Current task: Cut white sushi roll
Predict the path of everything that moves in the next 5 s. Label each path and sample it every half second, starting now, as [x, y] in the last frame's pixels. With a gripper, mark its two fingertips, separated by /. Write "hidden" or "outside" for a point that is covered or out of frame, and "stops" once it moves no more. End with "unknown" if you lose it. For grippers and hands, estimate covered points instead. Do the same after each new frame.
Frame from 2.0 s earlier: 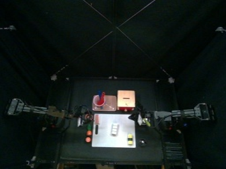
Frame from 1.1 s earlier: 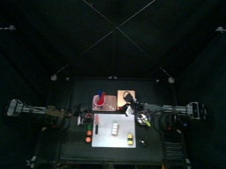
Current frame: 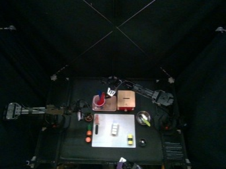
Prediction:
red plastic knife: [102, 99] [102, 99] [102, 99] [102, 99] [102, 99] [102, 98] [104, 98] [104, 98] [106, 100] [112, 104] [114, 110]
left gripper: [91, 117]/[91, 111] [91, 117]/[91, 110] [91, 116]/[91, 109] [91, 116]/[91, 109] [91, 115]/[91, 108] [91, 115]/[91, 108] [91, 114]/[91, 106] [92, 112]/[91, 104] [93, 110]/[92, 101] [95, 109]/[94, 101] [100, 110]/[100, 103]
right gripper: [107, 99]/[102, 95] [105, 97]/[100, 94] [104, 97]/[99, 94] [104, 98]/[99, 96] [103, 97]/[101, 96] [103, 97]/[102, 96] [105, 96]/[104, 95] [107, 96]/[105, 95] [109, 98]/[108, 97] [115, 102]/[114, 101] [119, 108]/[118, 107]

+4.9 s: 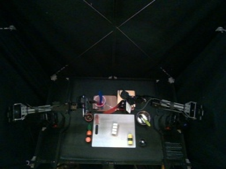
red plastic knife: [114, 110] [116, 111] [118, 112] [119, 113] [119, 119] [119, 124] [119, 125] [119, 125] [118, 125] [118, 124] [119, 127]
left gripper: [99, 110]/[98, 102] [105, 112]/[105, 106] [108, 113]/[108, 109] [111, 115]/[111, 113] [111, 119]/[111, 118] [111, 124]/[111, 123] [111, 125]/[112, 124] [111, 125]/[112, 124] [111, 125]/[112, 123] [111, 124]/[111, 122] [110, 128]/[111, 126]
right gripper: [118, 108]/[117, 106] [122, 110]/[121, 108] [124, 111]/[124, 109] [126, 113]/[126, 112] [125, 119]/[125, 118] [125, 125]/[125, 124] [125, 126]/[125, 125] [124, 126]/[124, 125] [124, 126]/[124, 124] [123, 125]/[123, 124] [125, 128]/[125, 127]

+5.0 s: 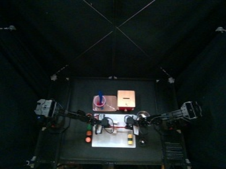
red plastic knife: [119, 127] [119, 127] [118, 128] [117, 129] [117, 130] [118, 131] [118, 132] [117, 134] [116, 136] [117, 134] [119, 131]
white sushi roll piece: [114, 132] [114, 132] [114, 133] [114, 134] [114, 135] [114, 135] [114, 135] [114, 137] [114, 138] stops
left gripper: [110, 128]/[111, 126] [110, 128]/[111, 126] [110, 128]/[111, 127] [110, 129]/[110, 128] [109, 130]/[110, 129] [110, 132]/[110, 130] [110, 133]/[111, 132] [110, 135]/[110, 133] [110, 136]/[110, 135] [110, 135]/[110, 134] [111, 132]/[111, 129]
right gripper: [125, 128]/[125, 127] [124, 128]/[124, 127] [124, 129]/[124, 128] [123, 131]/[123, 129] [123, 131]/[123, 129] [124, 132]/[124, 130] [124, 133]/[124, 131] [123, 134]/[123, 133] [122, 136]/[122, 134] [123, 135]/[123, 133] [124, 131]/[124, 130]

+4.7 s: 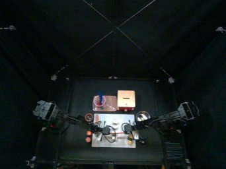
red plastic knife: [119, 133] [120, 129] [121, 125] [123, 124] [125, 122] [130, 122] [135, 122] [135, 122] [135, 123] [134, 124] [134, 125]
left gripper: [110, 134]/[111, 133] [111, 130]/[112, 127] [112, 127]/[113, 121] [110, 125]/[110, 119] [107, 123]/[108, 117] stops
right gripper: [124, 133]/[124, 132] [125, 129]/[125, 128] [127, 126]/[127, 124] [129, 125]/[130, 123] [132, 124]/[132, 122] [136, 124]/[137, 123] [140, 125]/[141, 124] [140, 126]/[141, 125] [139, 128]/[140, 125] [136, 130]/[138, 123] [133, 127]/[134, 121]

